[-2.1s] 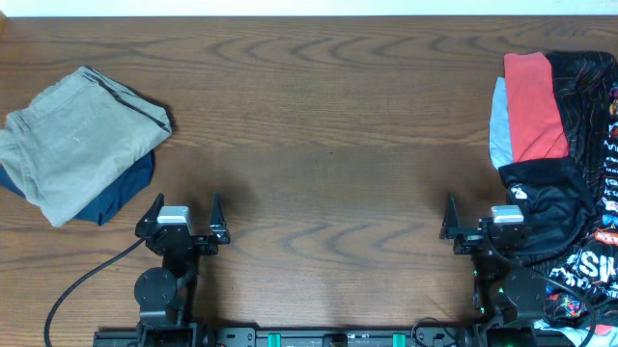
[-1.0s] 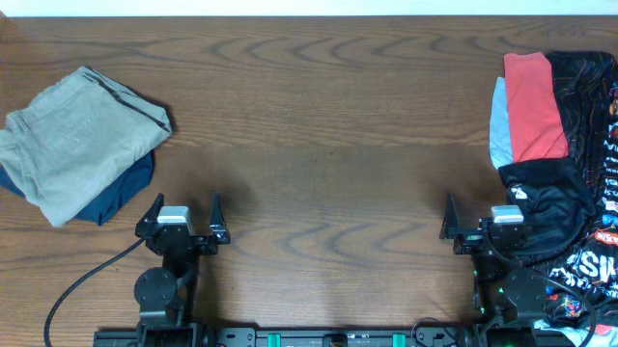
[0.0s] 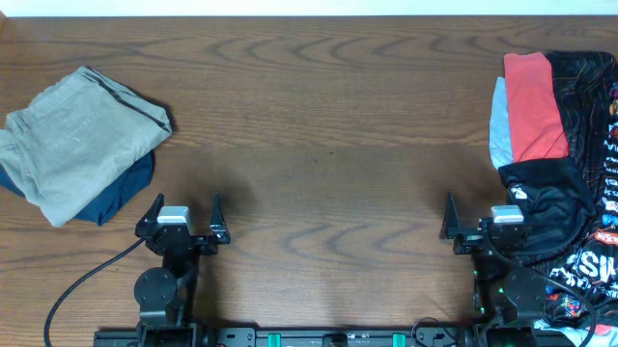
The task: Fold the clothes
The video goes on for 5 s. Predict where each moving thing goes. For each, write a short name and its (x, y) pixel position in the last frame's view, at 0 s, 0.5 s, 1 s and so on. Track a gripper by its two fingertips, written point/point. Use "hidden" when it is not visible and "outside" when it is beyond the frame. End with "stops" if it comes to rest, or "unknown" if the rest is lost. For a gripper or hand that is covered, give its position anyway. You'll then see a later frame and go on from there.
black printed jersey: (572, 191) (572, 191) (572, 191) (572, 191) (572, 191) (572, 191) (572, 191) (572, 191) (573, 174) (554, 168) (554, 170)
robot's left gripper: (164, 195)/(216, 195) (164, 195)/(216, 195) (164, 195)/(216, 195) (165, 196)/(215, 194) (178, 204)/(225, 202) (182, 205)/(230, 200) stops
robot's right gripper: (450, 194)/(504, 191) (450, 194)/(504, 191) (450, 194)/(504, 191) (449, 194)/(504, 190) (449, 200)/(503, 197) (445, 199)/(497, 198) (484, 212)/(529, 233) (520, 235)/(531, 243) (515, 206)/(515, 206) (509, 157)/(509, 157) (502, 163)/(502, 163)

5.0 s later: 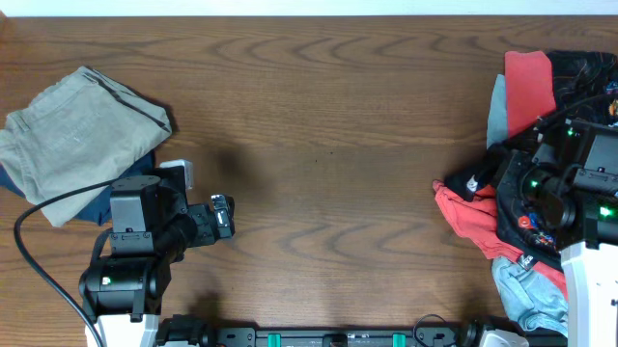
black printed jersey: (554, 170) (519, 160) (488, 175) (460, 189) (450, 193) (448, 193) (450, 194) (445, 195) (414, 189) (371, 176) (329, 163)
robot's left gripper: (184, 206)/(231, 201) (184, 206)/(231, 201) (184, 206)/(231, 201) (184, 206)/(231, 201) (189, 204)/(233, 189) (217, 214)/(254, 195) (264, 213)/(301, 204) (311, 204)/(312, 204) (215, 104)/(219, 102) (206, 172)/(245, 152) (257, 217)/(295, 201)
robot's right gripper: (502, 163)/(502, 163) (420, 126)/(420, 126) (315, 164)/(315, 164) (269, 172)/(286, 153) (341, 178)/(384, 165) (400, 185)/(447, 186) (425, 191)/(473, 197) (426, 193)/(475, 199) (439, 191)/(488, 200) stops

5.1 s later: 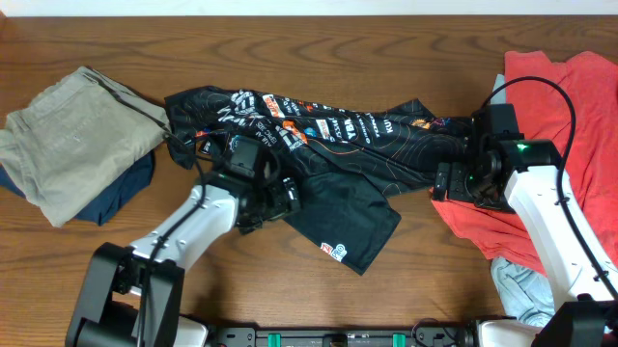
black printed jersey: (321, 160) (309, 163) (296, 166) (289, 170) (284, 174) (281, 178) stops
red shirt: (545, 168) (545, 168) (545, 168) (545, 168) (545, 168) (549, 167) (569, 165) (571, 168) (574, 172) stops
light blue garment: (537, 208) (537, 208) (537, 208) (537, 208) (537, 208) (540, 211) (555, 222) (559, 227) (564, 232) (566, 236) (568, 240)
robot's left gripper: (265, 219)/(302, 203) (301, 208)/(309, 204) (228, 214)/(229, 213) (189, 220)/(190, 219) (157, 233)/(158, 232) stops
robot's right gripper: (439, 191)/(489, 200) (439, 191)/(488, 200) (445, 186)/(492, 196) (452, 188)/(452, 188) (466, 167)/(466, 167) (495, 216)/(495, 216) (573, 240)/(574, 242) (504, 158)/(507, 160) (494, 152)/(496, 153) (560, 173)/(565, 177) (501, 159)/(518, 173)

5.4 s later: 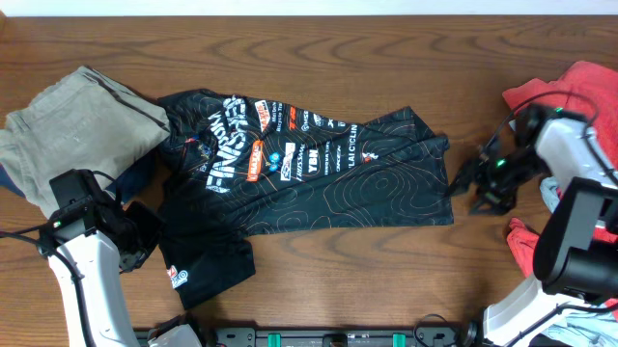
black printed jersey: (284, 179) (284, 179) (284, 179) (282, 170) (299, 133) (323, 147) (328, 181) (315, 121) (301, 61) (303, 34) (336, 106)
robot's left gripper: (157, 234)/(158, 233) (157, 234)/(158, 233) (158, 234)/(158, 233) (174, 212)/(174, 211) (153, 133)/(154, 133) (105, 100)/(107, 100) (99, 91)/(100, 91) (161, 19)/(162, 19) outside (160, 41)/(161, 41) (218, 174)/(219, 173)
robot's right gripper: (446, 196)/(469, 211) (430, 216)/(450, 231) (438, 218)/(438, 218) (447, 195)/(447, 195) (507, 106)/(507, 106) (600, 73)/(600, 73) outside (546, 19)/(546, 19) outside (589, 25)/(589, 25) (512, 162)/(512, 162)

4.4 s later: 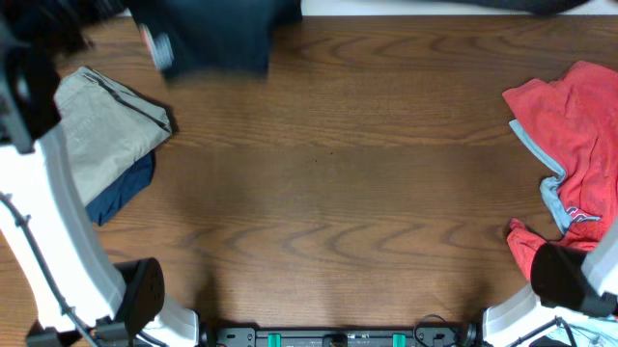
black printed jersey: (290, 13) (334, 96) (341, 132) (339, 136) (337, 130) (334, 124) (335, 120) stops
robot's left gripper: outside (216, 152)/(217, 152) (218, 230)/(219, 230) (209, 241)/(210, 240) (196, 188)/(197, 187) (203, 143)/(204, 142) (195, 145)/(221, 132) (223, 171)/(252, 167) (241, 192)/(269, 195) (241, 197)/(268, 202) (256, 199)/(257, 199)
robot's right gripper: outside (521, 139)/(521, 139) (498, 212)/(498, 212) (508, 216)/(508, 216) (518, 165)/(518, 165) (505, 122)/(505, 122) (468, 115)/(489, 125) (470, 163)/(491, 171) (470, 174)/(491, 182) stops

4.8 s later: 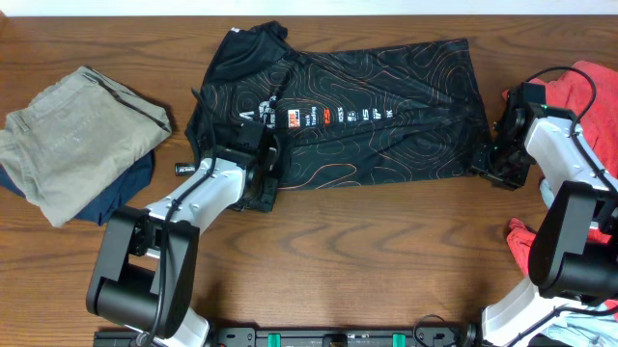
robot's left gripper: (248, 197)/(264, 201) (255, 192)/(256, 193) (227, 113)/(259, 116) (185, 184)/(219, 175) (188, 187)/(211, 177) (205, 189)/(207, 188) (202, 197)/(203, 197) (202, 200)/(203, 200) (201, 211)/(202, 211) (200, 217)/(201, 217) (200, 216)/(201, 216)
robot's right gripper: (470, 174)/(491, 183) (470, 174)/(491, 183) (470, 175)/(492, 184) (476, 179)/(502, 189) (478, 174)/(505, 184) (473, 172)/(500, 183) (473, 158)/(502, 170) (478, 160)/(500, 168) (496, 188)/(496, 188) (484, 178)/(505, 191) (483, 156)/(495, 164)

